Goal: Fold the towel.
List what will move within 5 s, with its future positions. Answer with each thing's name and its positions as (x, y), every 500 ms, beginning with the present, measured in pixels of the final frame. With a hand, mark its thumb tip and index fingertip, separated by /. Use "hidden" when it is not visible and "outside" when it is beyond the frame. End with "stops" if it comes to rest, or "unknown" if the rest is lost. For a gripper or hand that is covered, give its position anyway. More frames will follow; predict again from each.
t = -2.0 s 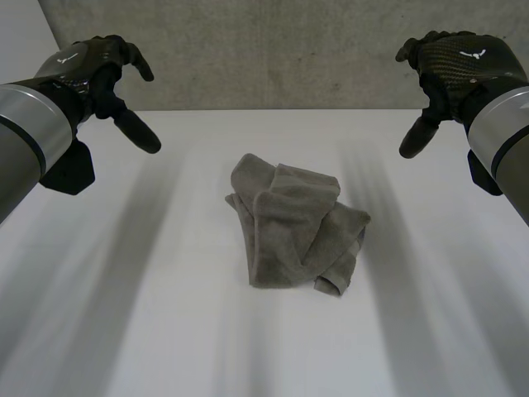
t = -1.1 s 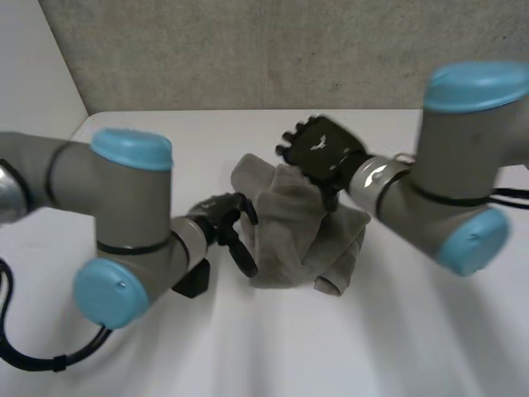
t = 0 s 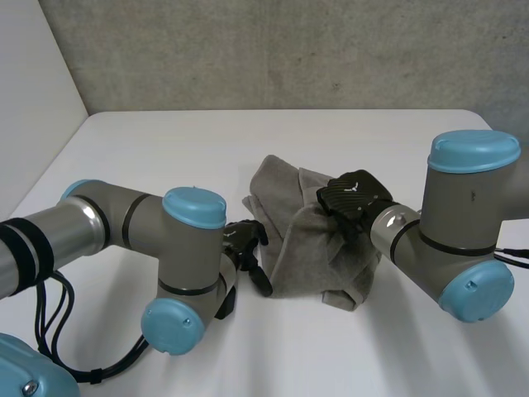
gray towel: (313, 233) (315, 233) (317, 233) (318, 234) (319, 235) (321, 236) (323, 219) (331, 156) (326, 233) (342, 244) (340, 244)
left hand: (268, 293)/(265, 243) (272, 291)/(269, 243) (273, 277)/(274, 245) (272, 283)/(278, 264) (278, 290)/(281, 262) (291, 289)/(294, 263) (277, 237)/(284, 223) (192, 25)/(202, 15) (252, 247)/(255, 219) (280, 264)/(284, 233) (281, 267)/(288, 237)
right hand: (345, 234)/(325, 207) (352, 235)/(329, 207) (356, 231)/(335, 205) (358, 230)/(336, 205) (360, 225)/(339, 198) (362, 222)/(341, 196) (355, 171)/(335, 142) (369, 56)/(351, 17) (372, 265)/(342, 231) (438, 251)/(388, 173) (403, 244)/(361, 189)

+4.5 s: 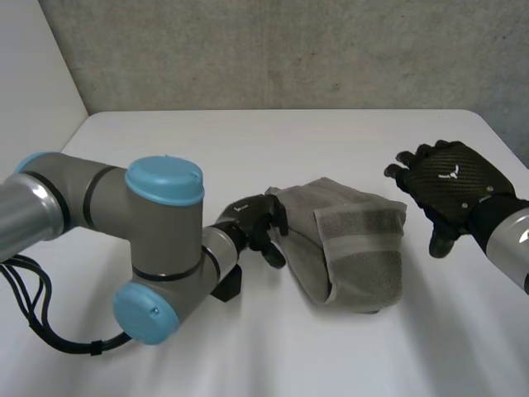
gray towel: (342, 244) (340, 244) (338, 243) (343, 239) (345, 223) (325, 182) (285, 187) (240, 203) (226, 210) (236, 214) (240, 215)
left hand: (280, 264)/(284, 233) (281, 267)/(288, 237) (282, 271)/(291, 240) (286, 270)/(295, 241) (284, 253)/(291, 223) (247, 155)/(250, 132) (214, 179)/(218, 157) (181, 234)/(188, 210) (162, 267)/(170, 232) (127, 283)/(144, 235) (115, 295)/(136, 243)
right hand: (438, 251)/(388, 173) (403, 244)/(361, 189) (368, 236)/(334, 204) (404, 213)/(382, 190) (442, 185)/(426, 162) (432, 105)/(416, 82) (420, 143)/(403, 120) (407, 209)/(390, 188) (415, 226)/(400, 204) (431, 222)/(418, 202) (436, 222)/(423, 202)

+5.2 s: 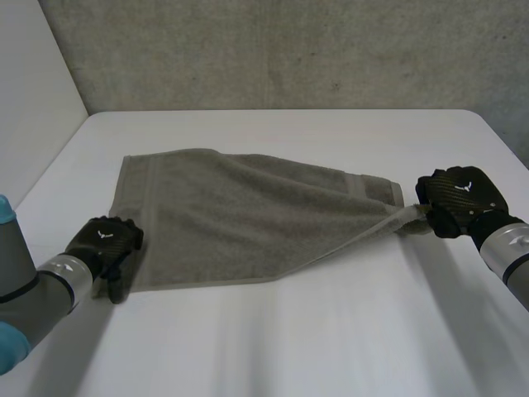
gray towel: (240, 215) (240, 213) (240, 211) (248, 205) (253, 167) (256, 109) (255, 116) (257, 193) (272, 211) (289, 203) (289, 205)
left hand: (117, 299)/(137, 247) (115, 284)/(129, 243) (114, 269)/(121, 238) (107, 249)/(115, 234) (86, 179)/(94, 172) (58, 79)/(63, 72) (66, 83)/(71, 73) (98, 190)/(106, 176) (95, 194)/(103, 179) (113, 171)/(118, 156) (133, 185)/(135, 166)
right hand: (435, 222)/(422, 203) (434, 224)/(422, 203) (434, 225)/(422, 204) (436, 217)/(424, 197) (445, 156)/(432, 141) (459, 60)/(445, 53) (448, 67)/(433, 60) (436, 175)/(419, 159) (457, 186)/(439, 168) (444, 172)/(428, 156) (417, 176)/(406, 157)

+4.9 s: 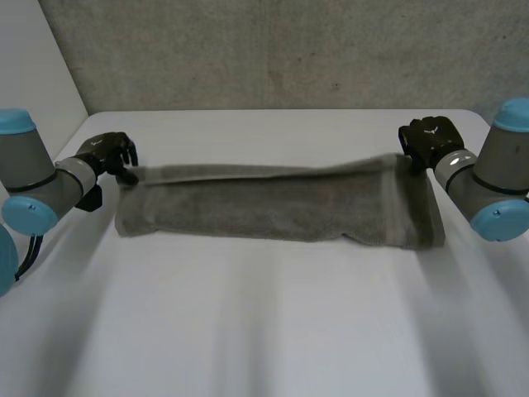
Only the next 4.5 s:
gray towel: (289, 204) (287, 205) (285, 206) (283, 208) (302, 210) (321, 213) (318, 219) (271, 222) stops
left hand: (133, 181)/(135, 164) (131, 200)/(135, 177) (128, 218)/(136, 190) (126, 237)/(136, 203) (125, 234)/(133, 194) (123, 231)/(129, 185) (128, 221)/(132, 171) (136, 210)/(137, 158) (176, 225)/(184, 171) (178, 229)/(186, 175)
right hand: (416, 170)/(406, 152) (420, 196)/(408, 174) (423, 222)/(409, 196) (427, 247)/(411, 218) (465, 243)/(448, 217) (503, 238)/(485, 216) (407, 232)/(394, 208) (208, 244)/(191, 213) (365, 262)/(345, 227) (363, 265)/(345, 229)

